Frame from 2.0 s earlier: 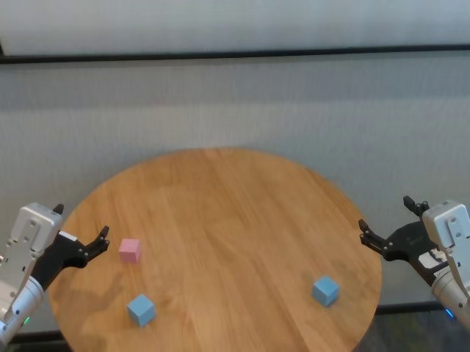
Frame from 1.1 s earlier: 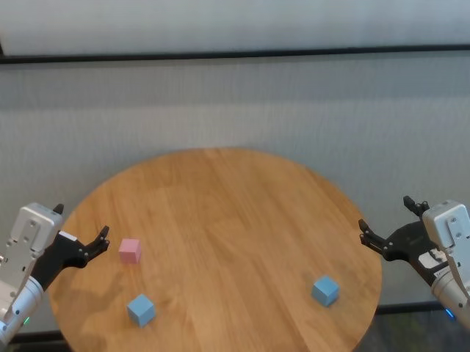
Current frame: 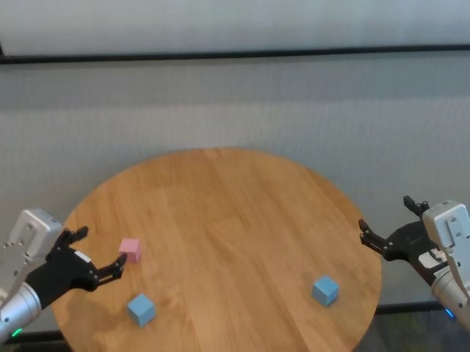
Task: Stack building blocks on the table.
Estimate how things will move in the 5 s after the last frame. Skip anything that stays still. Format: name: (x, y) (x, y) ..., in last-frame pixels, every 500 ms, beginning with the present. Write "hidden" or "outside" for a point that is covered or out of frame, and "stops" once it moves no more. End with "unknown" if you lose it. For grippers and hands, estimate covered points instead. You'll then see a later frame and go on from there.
robot's left gripper: (105, 248) (126, 274) (133, 292) (135, 299) (141, 310) (143, 312) stops

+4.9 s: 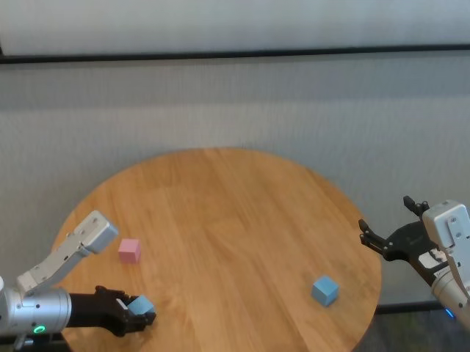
blue cube: (141, 309) (160, 292) (179, 274) (197, 266) (212, 272) (213, 280) (213, 282) (216, 286) stops
robot's left gripper: (146, 312) (153, 308) (188, 276) (204, 259) (217, 275) (217, 281) (217, 280) (221, 281) (184, 228) (123, 197) (115, 190)

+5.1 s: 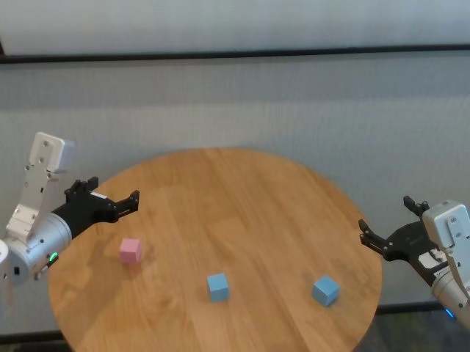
robot's right gripper: (388, 216) (379, 246) (357, 268) (342, 286) (340, 288) (337, 288) stops

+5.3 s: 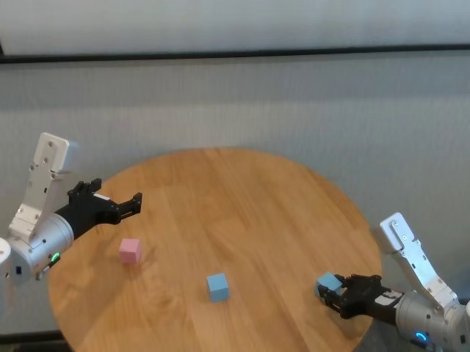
blue cube: (328, 286) (295, 280) (262, 274) (233, 271) (229, 276) (226, 281) (223, 279) (220, 278) stops
robot's right gripper: (335, 288) (307, 269) (259, 271) (239, 276) (235, 284) (231, 284) (227, 283) (225, 282) stops

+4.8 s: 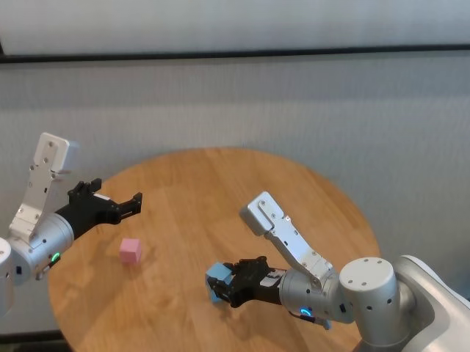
robot's left gripper: (118, 192) (118, 193) (118, 193) (118, 192) (118, 193) (118, 192) (118, 192) (124, 202) (122, 227) (139, 237) (134, 248)
robot's right gripper: (224, 280) (223, 280) (223, 279) (223, 280) (221, 274) (245, 223) (295, 190) (292, 192) stops

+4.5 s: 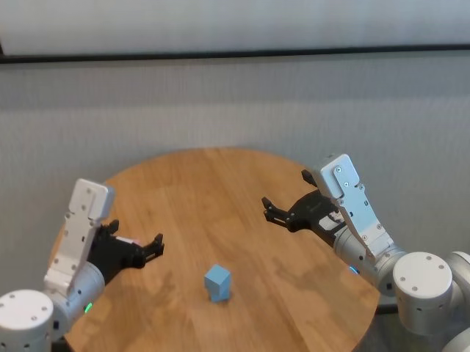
robot's left gripper: (139, 237) (134, 248) (136, 249) (129, 247) (127, 249) (127, 249) stops

